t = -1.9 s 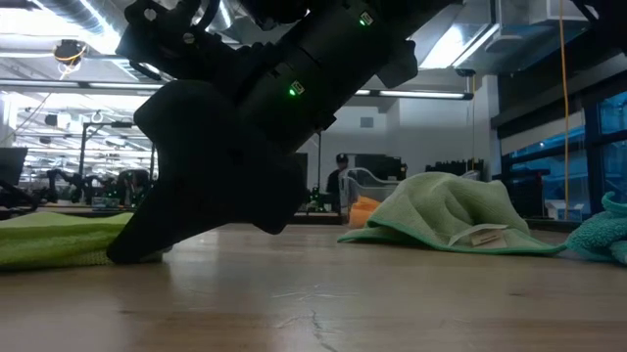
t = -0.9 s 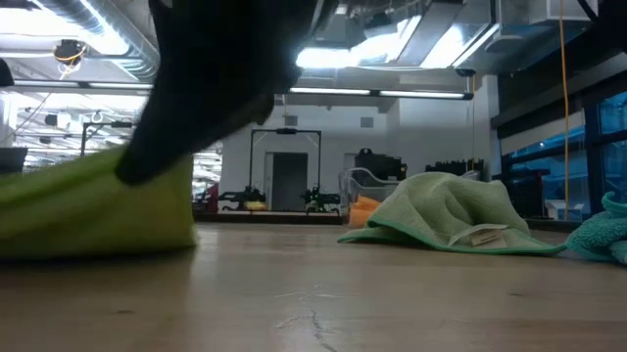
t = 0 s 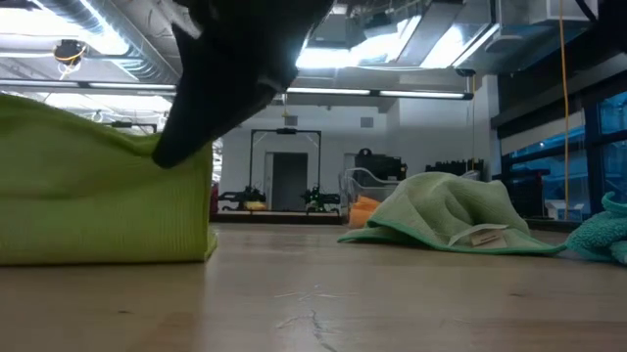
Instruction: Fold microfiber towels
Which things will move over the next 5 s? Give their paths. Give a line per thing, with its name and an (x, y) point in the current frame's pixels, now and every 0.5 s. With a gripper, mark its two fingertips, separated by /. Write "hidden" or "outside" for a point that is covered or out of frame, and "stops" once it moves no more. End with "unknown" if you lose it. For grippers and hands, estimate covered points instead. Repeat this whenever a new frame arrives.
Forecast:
yellow-green microfiber towel: (98, 190) (103, 190) (113, 209) (110, 216) (108, 222) (106, 229) stops
robot's left gripper: outside (42, 132)/(42, 132) (72, 174)/(72, 174) (76, 154)/(62, 167) (69, 89)/(60, 95) (26, 11)/(19, 1) (31, 87)/(35, 85) (68, 120)/(78, 121) (78, 122)/(88, 124) stops
robot's right gripper: (164, 161)/(165, 161) (183, 166)/(183, 165) (192, 175)/(195, 175) (199, 181)/(210, 177) (272, 114)/(277, 119) (269, 127)/(277, 122) (236, 170)/(244, 178) (217, 196)/(226, 205) (203, 200)/(212, 207) (184, 204)/(192, 211) (188, 213)/(199, 218)

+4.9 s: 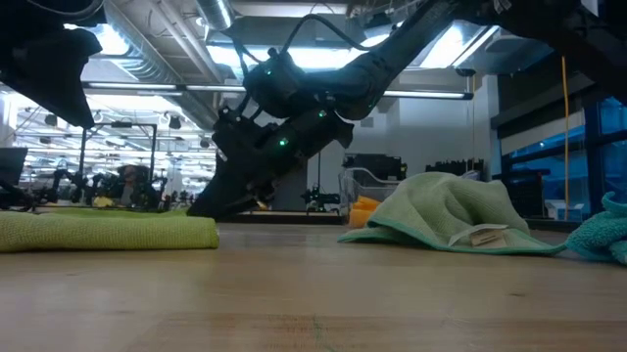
yellow-green microfiber towel: (106, 229) (108, 230) (108, 229) (112, 228) (126, 227) (139, 226) stops
robot's right gripper: (189, 214)/(199, 219) (185, 212)/(194, 216) (188, 213)/(189, 213) (175, 193)/(175, 193) (193, 200)/(194, 200) (216, 213)/(222, 213) (218, 202)/(229, 202) (224, 207)/(235, 209) (231, 191)/(243, 195) (324, 199)/(335, 199) (377, 178)/(386, 169)

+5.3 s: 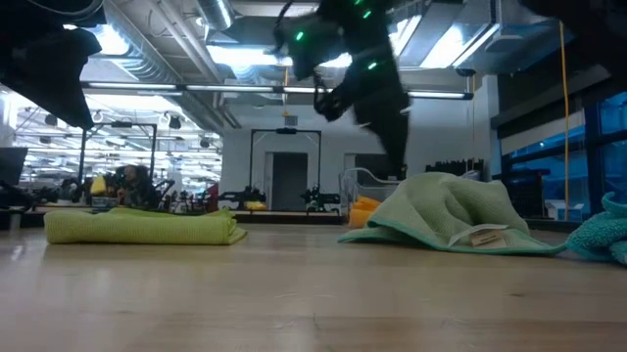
robot's right gripper: (399, 171)/(401, 164) (457, 176)/(453, 171) (334, 47)/(330, 74) (309, 46)/(311, 69) (294, 34)/(303, 58) (287, 132)/(302, 156) (229, 193)/(249, 212) (219, 206)/(240, 224) (212, 199)/(232, 217) (208, 197)/(224, 212) (210, 198)/(226, 210)

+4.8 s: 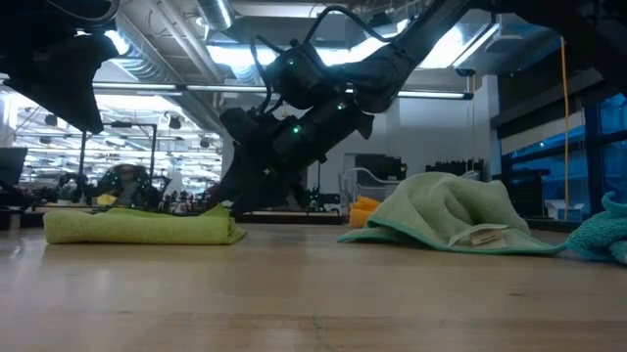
robot's left gripper: (89, 128)/(99, 130) (89, 128)/(99, 130) (89, 128)/(99, 130) (89, 128)/(99, 130) (89, 128)/(99, 130) (89, 128)/(99, 130) (89, 128)/(99, 130) (89, 128)/(99, 130) (89, 128)/(99, 131) (89, 129)/(99, 131) (101, 131)/(109, 135)
robot's right gripper: (212, 200)/(228, 211) (210, 198)/(225, 210) (209, 200)/(220, 208) (211, 203)/(221, 210) (216, 206)/(216, 207) (223, 192)/(223, 192) (240, 206)/(240, 206) (244, 209)/(252, 213) (253, 175)/(262, 180) (227, 140)/(236, 146) (233, 142)/(247, 149)

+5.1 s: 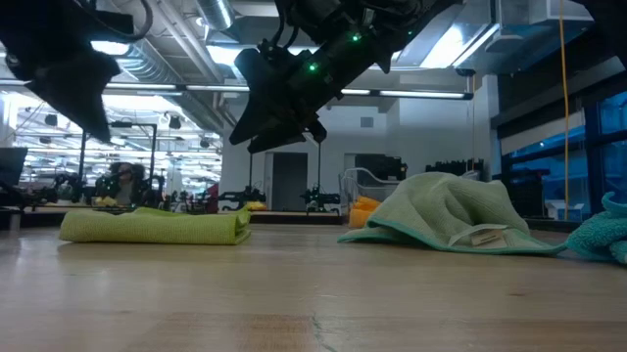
yellow-green microfiber towel: (154, 227) (154, 227) (154, 227) (154, 227) (154, 227) (160, 226) (172, 225) (180, 225) stops
robot's left gripper: (100, 133)/(108, 138) (45, 141)/(43, 151) (70, 82)/(67, 81) (80, 72)/(78, 68) (80, 72)/(77, 68) (80, 72)/(77, 69) (77, 74)/(74, 70) (77, 74)/(74, 70) (73, 76)/(70, 73) stops
robot's right gripper: (232, 142)/(249, 150) (219, 132)/(239, 146) (160, 108)/(181, 118) (112, 228)/(138, 205) (130, 243)/(152, 216) (154, 249)/(173, 224) (171, 253)/(182, 222) (221, 263)/(219, 232) (180, 259)/(184, 228) (202, 266)/(207, 237) (195, 264)/(203, 237)

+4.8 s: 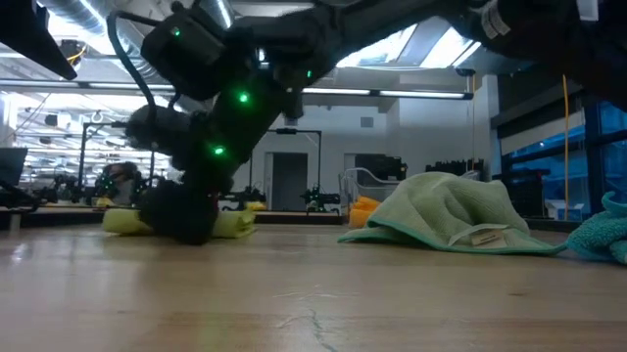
yellow-green microfiber towel: (178, 222) (192, 222) (200, 222) (203, 220) (222, 218) (302, 121) (368, 85) (440, 137) (440, 155) (433, 174) (406, 190)
robot's right gripper: (170, 263)/(183, 237) (201, 263)/(209, 236) (213, 261)/(222, 235) (213, 256)/(217, 236) (229, 229)/(229, 228) (298, 94)/(299, 94) (369, 65)/(369, 64) (437, 117)/(437, 116) (432, 144)/(432, 144) (436, 160)/(436, 160) (405, 188)/(405, 188)

